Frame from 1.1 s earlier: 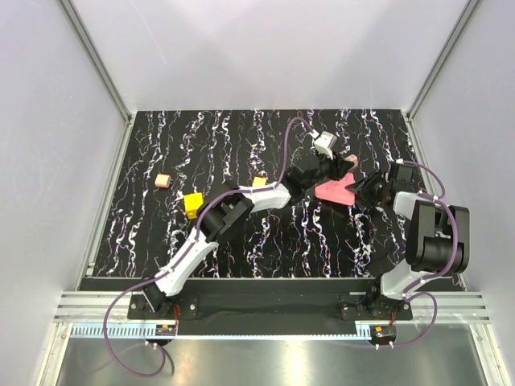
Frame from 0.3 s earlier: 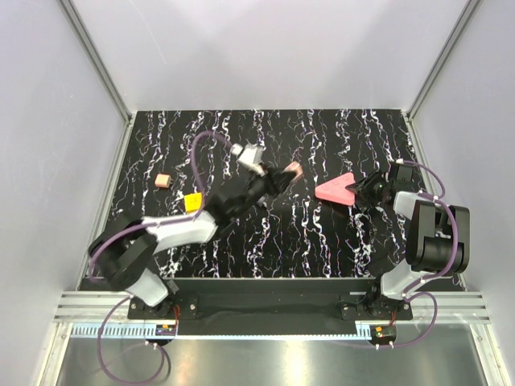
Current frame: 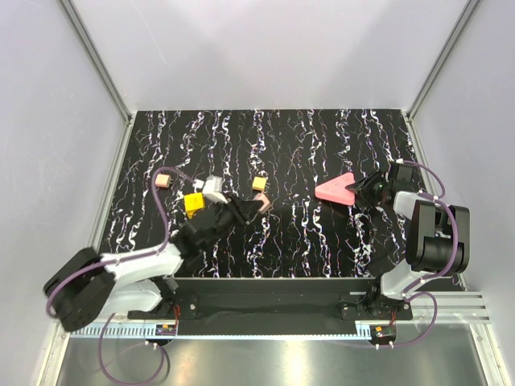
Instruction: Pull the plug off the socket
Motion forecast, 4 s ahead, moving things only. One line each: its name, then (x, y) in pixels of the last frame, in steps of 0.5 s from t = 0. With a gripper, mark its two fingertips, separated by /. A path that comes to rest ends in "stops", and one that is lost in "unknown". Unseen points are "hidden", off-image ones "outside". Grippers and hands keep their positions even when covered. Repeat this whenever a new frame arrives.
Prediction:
small pink cube plug: (262, 203) (249, 216) (252, 221) (254, 218) stops
robot's left gripper: (256, 202)/(261, 202) (242, 219)/(246, 215) (249, 221)/(251, 216) (251, 218)/(253, 213) (250, 218)/(254, 206) (248, 220)/(254, 208) (238, 216)/(248, 205) (223, 226)/(237, 218) (224, 233)/(235, 228)
robot's right gripper: (349, 189)/(354, 196) (349, 189)/(354, 196) (349, 189)/(354, 196) (349, 189)/(354, 196) (349, 189)/(354, 196) (349, 189)/(354, 196) (348, 190)/(357, 201) (351, 186)/(372, 201) (297, 216)/(320, 221)

